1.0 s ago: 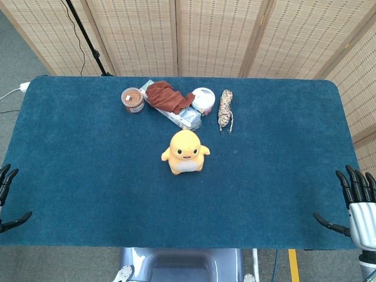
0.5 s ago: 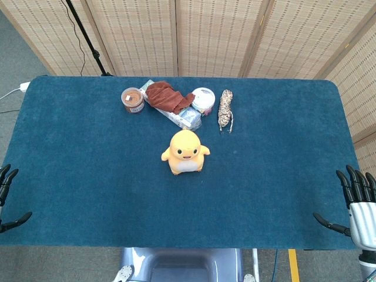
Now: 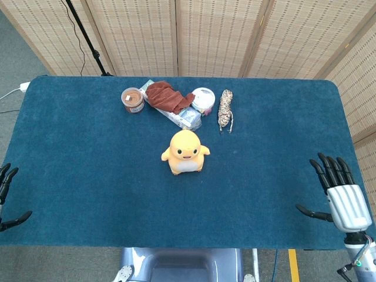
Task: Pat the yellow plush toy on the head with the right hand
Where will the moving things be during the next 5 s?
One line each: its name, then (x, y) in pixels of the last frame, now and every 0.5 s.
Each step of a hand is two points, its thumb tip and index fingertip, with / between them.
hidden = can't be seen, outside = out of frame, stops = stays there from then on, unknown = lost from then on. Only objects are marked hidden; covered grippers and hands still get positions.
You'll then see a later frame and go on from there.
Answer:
left hand: (31, 211)/(18, 168) (31, 209)/(15, 166) (32, 207)/(16, 164) (34, 205)/(19, 162) (31, 204)/(16, 161) (30, 204)/(14, 161) (29, 204)/(11, 161) (28, 204)/(11, 161) (28, 205)/(10, 163) (29, 207)/(12, 164) (29, 210)/(13, 166)
right hand: (296, 206)/(311, 160) (254, 177)/(261, 129) (199, 168)/(195, 119) (177, 166)/(164, 124) (170, 166)/(160, 126) (171, 165)/(162, 128) (171, 166)/(163, 129) (169, 164)/(163, 127) (173, 160)/(168, 118) (218, 161)/(217, 116) (277, 174)/(284, 132)

